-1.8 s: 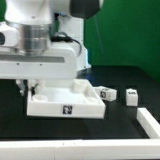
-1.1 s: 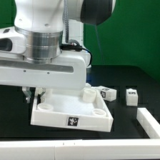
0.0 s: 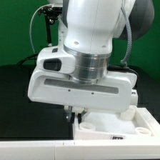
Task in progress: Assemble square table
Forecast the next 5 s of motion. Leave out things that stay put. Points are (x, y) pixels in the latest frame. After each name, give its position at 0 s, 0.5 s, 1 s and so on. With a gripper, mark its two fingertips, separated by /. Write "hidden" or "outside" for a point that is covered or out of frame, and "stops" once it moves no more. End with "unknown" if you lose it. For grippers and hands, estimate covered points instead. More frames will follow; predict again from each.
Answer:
gripper: (74, 122)/(76, 122) (74, 126)/(77, 126) (65, 123)/(86, 126) (66, 100)/(95, 102) (83, 91)/(111, 93) (91, 88)/(118, 90) (115, 85)/(141, 85) (121, 89)/(147, 89) (116, 87)/(141, 89) (126, 85)/(151, 86) (126, 89)/(150, 91)

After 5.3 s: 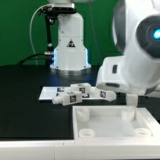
white table leg: (132, 97) (132, 97) (132, 97) hidden hidden hidden (131, 73) (136, 78) (141, 81) (146, 81) (150, 89)
gripper: (120, 93)/(143, 95) (117, 89)/(140, 91) (122, 91)/(145, 90) (118, 97)/(140, 97) (118, 98)/(139, 99) (123, 89)/(133, 89) (124, 76)/(135, 76) (131, 78)/(144, 76) (134, 78)/(147, 76) (143, 71)/(156, 70) (144, 81)/(158, 80)

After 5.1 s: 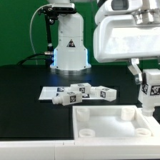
white table leg: (151, 92) (149, 105) (145, 112) (145, 115) (147, 116) (146, 116) (145, 116) (143, 116) (143, 115) (142, 115) (144, 115)
gripper: (145, 85)/(159, 83) (143, 98)/(157, 96) (138, 102)/(151, 101) (139, 107)/(152, 106) (136, 108)/(154, 106) (136, 105)/outside (127, 109)/(157, 105) (136, 107)/(151, 107) (137, 106)/(151, 107) (137, 105)/(148, 107) (148, 105)/(152, 108)

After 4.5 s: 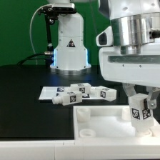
white table leg: (142, 115) (144, 115) (146, 116) (146, 116) (146, 116) (146, 116) (146, 117) (145, 118) (145, 118) (144, 117) (145, 117)
gripper: (137, 105)/(148, 107) (148, 105)/(152, 108) (139, 106)/outside (135, 109)/outside (143, 109)/outside (143, 108)/(153, 111) (146, 107)/(155, 111) (133, 108)/outside (129, 113)/outside (136, 111)/(151, 113) (144, 109)/(151, 113)

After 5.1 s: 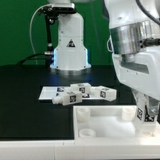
gripper: (144, 109)/(151, 113) (135, 107)/outside (128, 110)/outside (133, 111)/(159, 109) (136, 110)/(151, 112) (137, 108)/(147, 112) (141, 107)/(145, 112) (129, 106)/(157, 111) (130, 108)/outside (137, 108)/(156, 109) (139, 107)/(150, 110)

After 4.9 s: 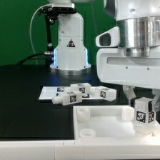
gripper: (138, 107)/(150, 110) (144, 106)/(149, 111) (148, 106)/(147, 111) (140, 106)/(157, 115) (129, 112)/outside (136, 113)/(149, 116) (140, 112)/(145, 117) (136, 110)/(152, 115) (128, 111)/outside (126, 114)/(158, 111) (135, 113)/(150, 113)

